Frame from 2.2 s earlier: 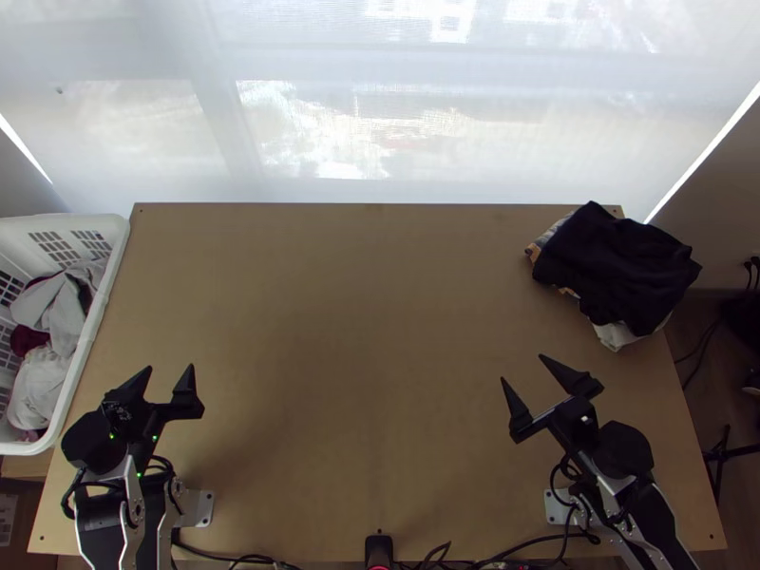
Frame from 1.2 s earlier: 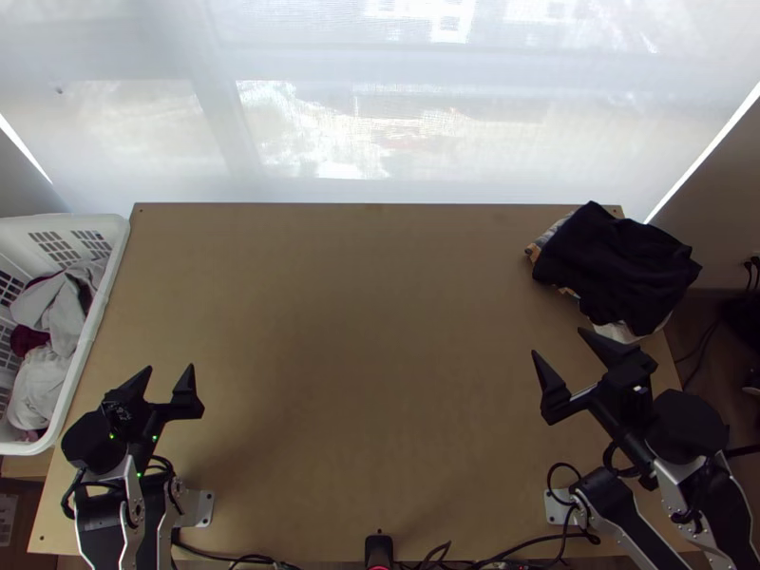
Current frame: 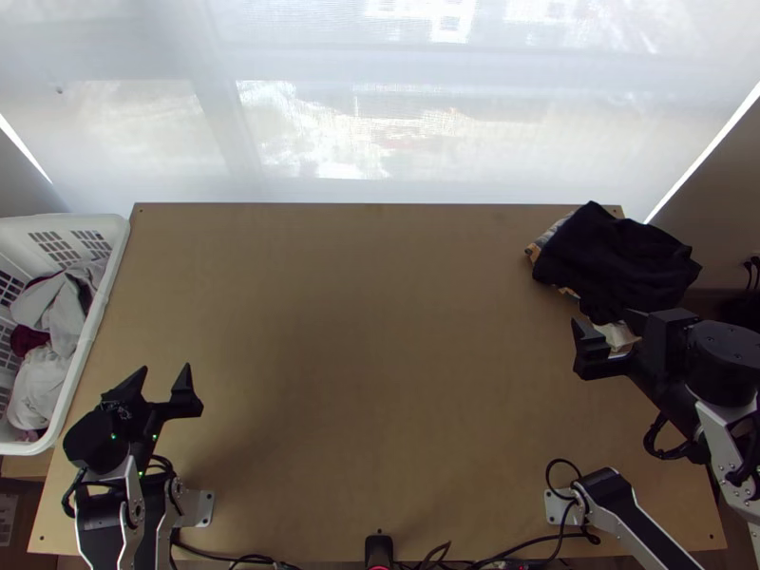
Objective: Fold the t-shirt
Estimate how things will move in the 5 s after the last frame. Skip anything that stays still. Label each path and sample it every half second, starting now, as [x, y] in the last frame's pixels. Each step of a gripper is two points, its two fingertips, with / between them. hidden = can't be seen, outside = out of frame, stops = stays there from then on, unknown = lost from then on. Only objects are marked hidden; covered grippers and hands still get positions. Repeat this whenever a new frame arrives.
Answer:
light grey t-shirt: [57, 306] [57, 306] [57, 306] [57, 306] [57, 306] [57, 306] [57, 303] [53, 276] [138, 245] [304, 266] [382, 327]
robot's left gripper: [151, 367]/[195, 366] [109, 351]/[157, 341] [50, 329]/[87, 298] [26, 328]/[58, 297] [46, 293]/[78, 270] [67, 289]/[94, 272] [59, 276]/[59, 276] [21, 201]/[21, 201] [56, 69]/[56, 69] [300, 121]/[300, 121] [432, 298]/[432, 298]
robot's right gripper: [567, 319]/[624, 309] [559, 322]/[614, 313] [555, 329]/[609, 321] [557, 333]/[610, 325] [562, 336]/[616, 329] [566, 338]/[620, 333] [570, 337]/[624, 334] [573, 335]/[627, 332] [574, 338]/[629, 334] [576, 343]/[631, 339] [579, 342]/[634, 339]

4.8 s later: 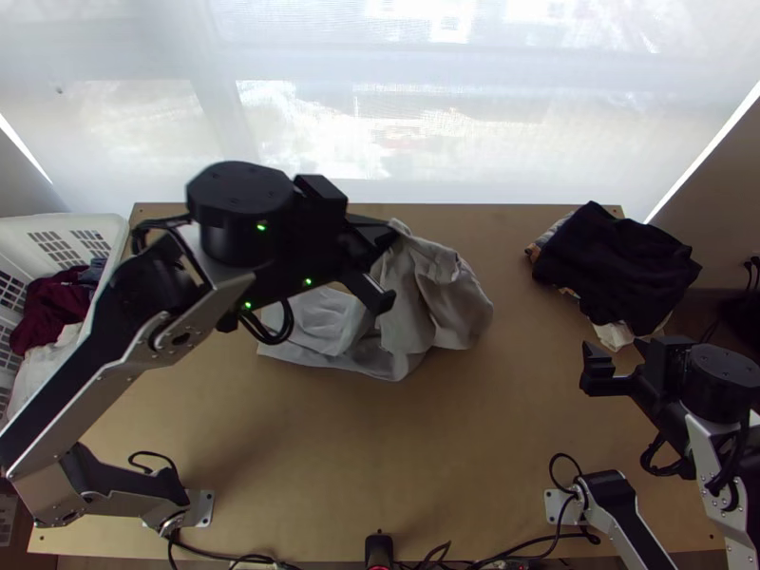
light grey t-shirt: [380, 309] [386, 354] [386, 355] [379, 358] [374, 360] [370, 352] [367, 317] [353, 262] [268, 241] [170, 254] [157, 257]
robot's left gripper: [402, 223]/[402, 223] [420, 378]/[420, 378] [337, 379]/[337, 379] [301, 360]/[301, 360] [292, 356]/[292, 356] [290, 349]/[290, 349] [271, 295]/[271, 295] [194, 201]/[194, 201] [57, 147]/[57, 147] outside outside
robot's right gripper: [578, 342]/[633, 339] [572, 343]/[626, 337] [523, 343]/[569, 327] [459, 352]/[495, 327] [435, 368]/[464, 341] [450, 344]/[450, 343] [471, 278]/[472, 277] [481, 228]/[482, 227] [409, 201]/[410, 200] [295, 198]/[296, 197] [266, 182]/[267, 181]

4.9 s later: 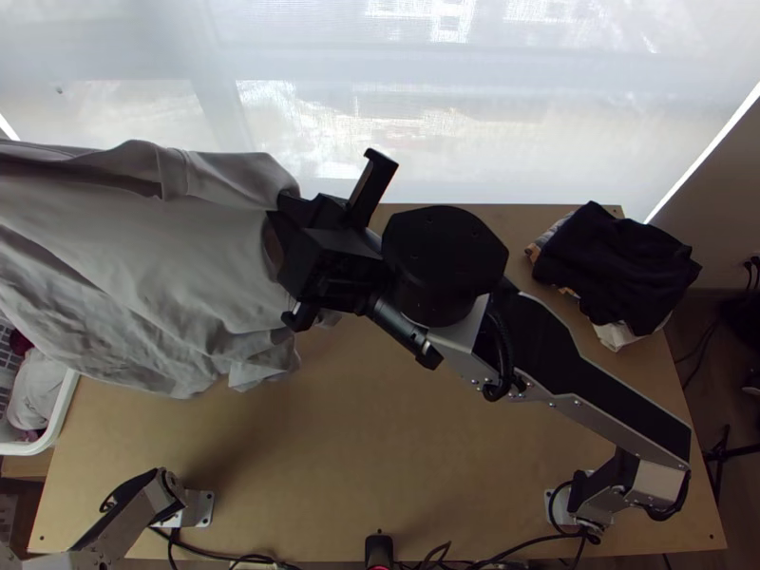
light grey t-shirt: [137, 261] [238, 241] [332, 271] [369, 303] [378, 318] [387, 331] [397, 330] [401, 330] [401, 329] [403, 329] [407, 327]
robot's left gripper: outside [33, 82]/[33, 82] [262, 101]/[262, 101] [397, 145]/[397, 145] [478, 197]/[478, 197] [489, 252]/[506, 266] [388, 271]/[415, 303] [284, 362]/[307, 396] [299, 386]/[318, 418] [317, 367]/[336, 396] [318, 337]/[339, 363]
robot's right gripper: [257, 184]/[258, 183] [339, 195]/[340, 194] [429, 246]/[430, 245] [471, 311]/[471, 311] [474, 333]/[474, 332] [507, 372]/[508, 371] [515, 359]/[516, 358] [510, 340]/[510, 339] [514, 337]/[514, 336] [525, 337]/[525, 337] [528, 338]/[529, 338]

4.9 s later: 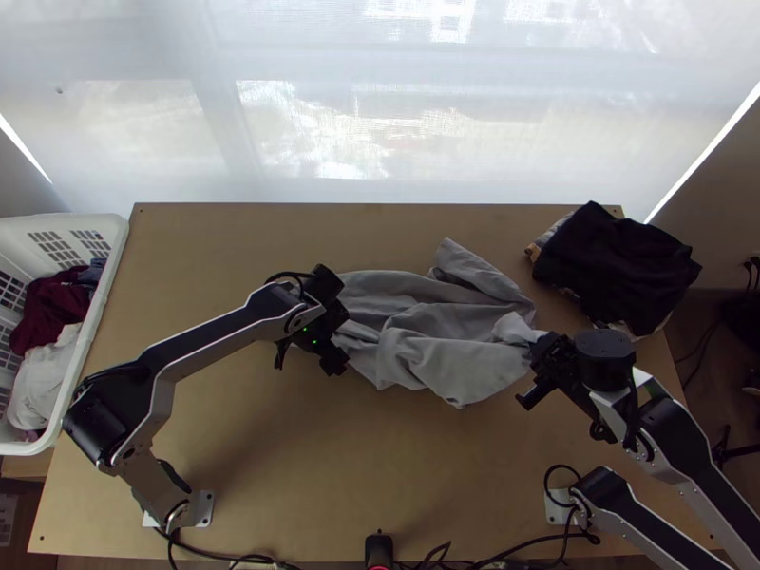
light grey t-shirt: [406, 328] [410, 324] [412, 323] [413, 324] [414, 325] [417, 327] [418, 327] [417, 323] [418, 304] [384, 266] [379, 288]
robot's left gripper: [319, 342]/[339, 368] [320, 309]/[344, 332] [315, 286]/[344, 307] [313, 323]/[338, 351] [322, 355]/[342, 385] [331, 343]/[354, 370] [343, 340]/[352, 350] [335, 322]/[335, 322] [290, 270]/[290, 270] [228, 208]/[228, 208] [153, 187]/[153, 187]
robot's right gripper: [528, 338]/[529, 338] [531, 342]/[531, 341] [532, 346]/[533, 346] [533, 349]/[534, 349] [535, 349]/[536, 349] [541, 352]/[541, 351] [543, 352]/[543, 351] [543, 351]/[544, 350] [549, 313]/[549, 312] [575, 240]/[576, 239] [635, 207]/[636, 207]

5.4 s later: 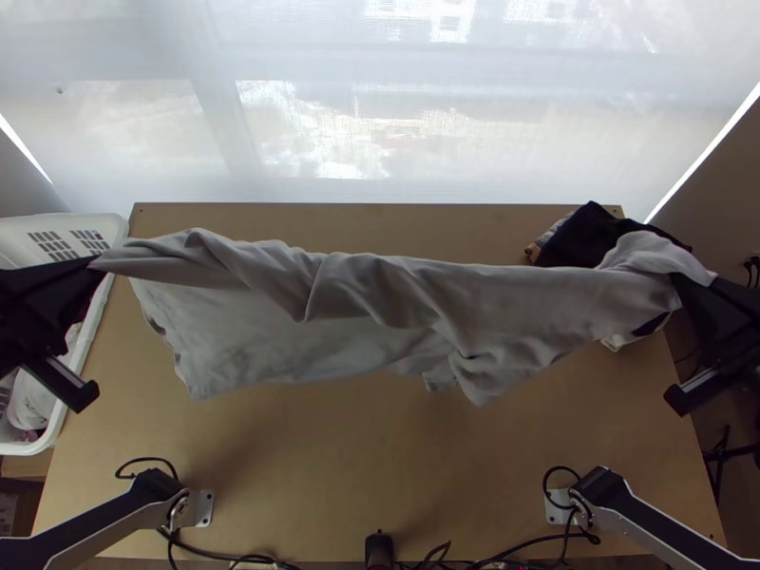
light grey t-shirt: [380, 317] [389, 382] [390, 377] [393, 371] [394, 369] [394, 369] [394, 370] [393, 371] [395, 370] [404, 370] [414, 369]
robot's left gripper: [107, 253]/[108, 254] [173, 317]/[174, 317] [242, 303]/[242, 303] [253, 322]/[253, 322] [257, 320]/[257, 321] [259, 316]/[259, 317] [254, 326]/[254, 326] [250, 341]/[250, 341] [249, 356]/[250, 356] [254, 392]/[255, 393] [233, 383]/[259, 408]
robot's right gripper: [675, 262]/[676, 261] [611, 326]/[612, 325] [514, 300]/[515, 300] [493, 310]/[519, 298] [482, 350]/[519, 328] [457, 409]/[483, 374] [434, 406]/[456, 370] [436, 377]/[446, 364] [447, 328]/[447, 328] [497, 297]/[497, 297] [553, 303]/[553, 303]

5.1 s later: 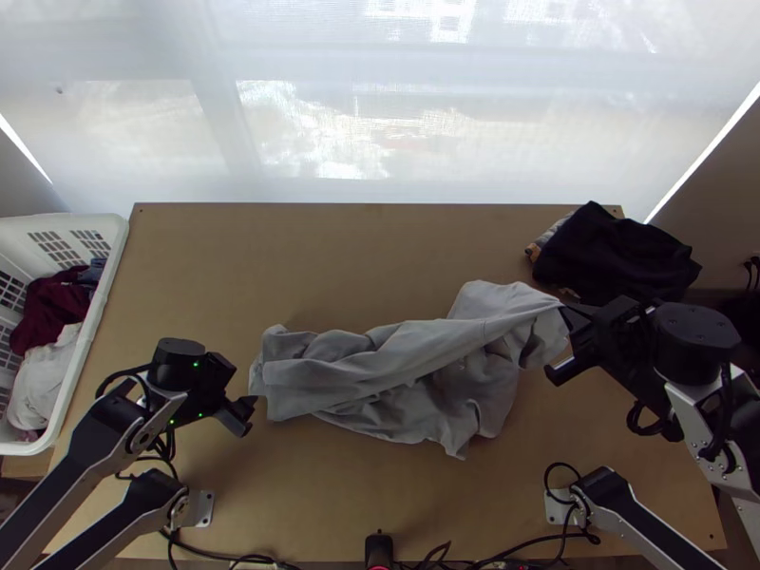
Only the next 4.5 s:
light grey t-shirt: [416, 369] [417, 369] [417, 369] [419, 369] [416, 362] [410, 323] [402, 277] [393, 278] [380, 350] [406, 366]
robot's left gripper: [231, 378]/[258, 403] [247, 356]/[274, 381] [267, 364]/[291, 391] [279, 383]/[279, 384] [261, 332]/[261, 332] [208, 262]/[208, 262] [116, 193]/[116, 193] outside outside [141, 243]/[141, 243]
robot's right gripper: [556, 304]/[556, 304] [560, 306]/[561, 305] [563, 305]/[563, 305] [567, 303]/[567, 303] [583, 287]/[584, 287] [632, 238]/[632, 238] [742, 176]/[743, 176] outside outside [719, 239]/[719, 238]

